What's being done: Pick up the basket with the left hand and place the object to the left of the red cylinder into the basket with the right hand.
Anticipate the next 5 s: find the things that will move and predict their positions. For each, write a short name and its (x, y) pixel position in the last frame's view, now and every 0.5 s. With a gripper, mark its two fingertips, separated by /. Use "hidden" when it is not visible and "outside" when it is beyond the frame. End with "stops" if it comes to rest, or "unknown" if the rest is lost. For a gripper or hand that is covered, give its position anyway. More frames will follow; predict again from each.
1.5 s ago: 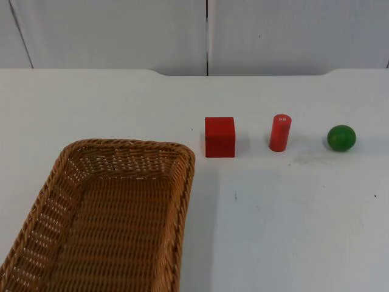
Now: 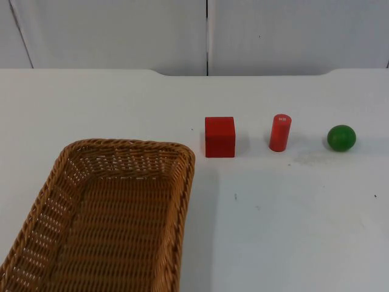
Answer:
brown wicker basket: (101, 232) (101, 232) (101, 232) (101, 232) (101, 232) (101, 232) (101, 232) (101, 232) (100, 232) (92, 232) (87, 220)
robot's left gripper: outside outside outside outside outside outside/(29, 196) (10, 221)/(65, 218) (18, 228)/(73, 225) (22, 242)/(74, 238) (44, 240)/(58, 238) (54, 235)/(61, 233)

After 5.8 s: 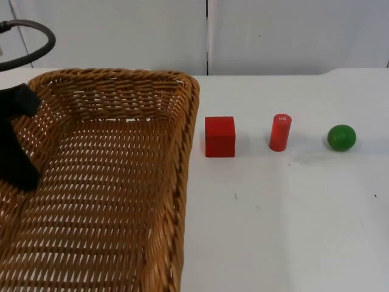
brown wicker basket: (79, 199) (87, 200) (87, 202) (85, 203) (83, 204) stops
robot's left gripper: (25, 191)/(34, 188) (32, 193)/(40, 190) (32, 195)/(40, 192) (27, 198)/(36, 195) stops
robot's right gripper: outside outside outside outside outside outside (347, 29)/outside (283, 100)/(298, 68) (246, 120)/(255, 87) (220, 142)/(229, 112) (213, 151)/(222, 120)

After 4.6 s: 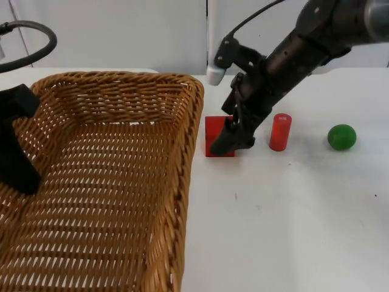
red cube: (220, 137) (220, 137) (220, 134) (222, 120) (239, 17) (258, 0) (243, 1) (206, 9) (142, 21) (132, 54) (116, 97)
robot's right gripper: (216, 147)/(224, 116) (213, 157)/(222, 125) (212, 152)/(218, 131) (215, 135)/(220, 118) (233, 35)/(241, 17) outside outside (199, 20)/outside (143, 36)/(145, 10) (125, 68)/(132, 42) (104, 120)/(112, 90)

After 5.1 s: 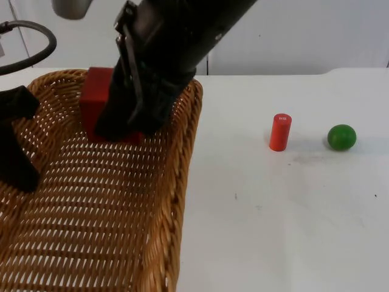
brown wicker basket: (77, 200) (77, 201) (76, 201) (76, 201) (75, 201) (75, 201) (73, 200) (72, 199) (79, 189) (96, 183) (102, 189)
red cube: (112, 106) (118, 128) (121, 142) (121, 142) (121, 142) (121, 143) (121, 144) (120, 145) (128, 140) (136, 140) (139, 149)
robot's left gripper: (25, 192)/(34, 190) (25, 192)/(34, 190) (24, 193)/(33, 190) (24, 193)/(33, 190) (24, 193)/(32, 190) (24, 193)/(32, 190) (24, 190)/(32, 187) (27, 182)/(35, 180) (45, 178)/(52, 176) (63, 171)/(70, 169) (71, 184)/(77, 182)
robot's right gripper: (105, 125)/(113, 95) (114, 158)/(123, 128) (96, 110)/(121, 55) (143, 11)/outside (237, 28)/outside (350, 98)/(357, 28) (370, 92)/(379, 18) (376, 101)/(382, 26) (378, 105)/(383, 29) (379, 106)/(383, 30) (379, 109)/(383, 32)

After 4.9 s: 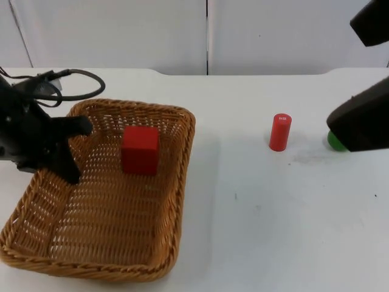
robot's left gripper: (71, 184)/(77, 182) (69, 179)/(76, 178) (61, 180)/(82, 174) (36, 170)/(74, 164) (3, 130)/(46, 127) outside/(25, 80) outside/(9, 80) outside outside outside outside
robot's right gripper: (379, 109)/(383, 32) (380, 109)/(383, 32) (380, 109)/(383, 32) (380, 109)/(383, 32) (378, 106)/(382, 29) (360, 79)/(374, 13) (355, 69)/(372, 6) (348, 54)/outside (337, 69)/(366, 10) (338, 119)/(368, 56) (332, 124)/(366, 63)

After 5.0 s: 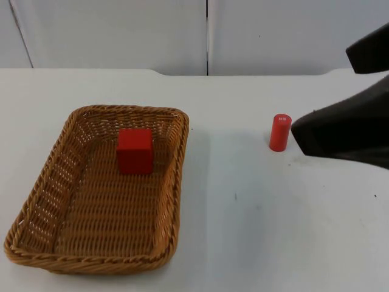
robot's right gripper: (332, 124)/(366, 63) (336, 136)/(368, 74) outside outside outside outside outside outside outside stops

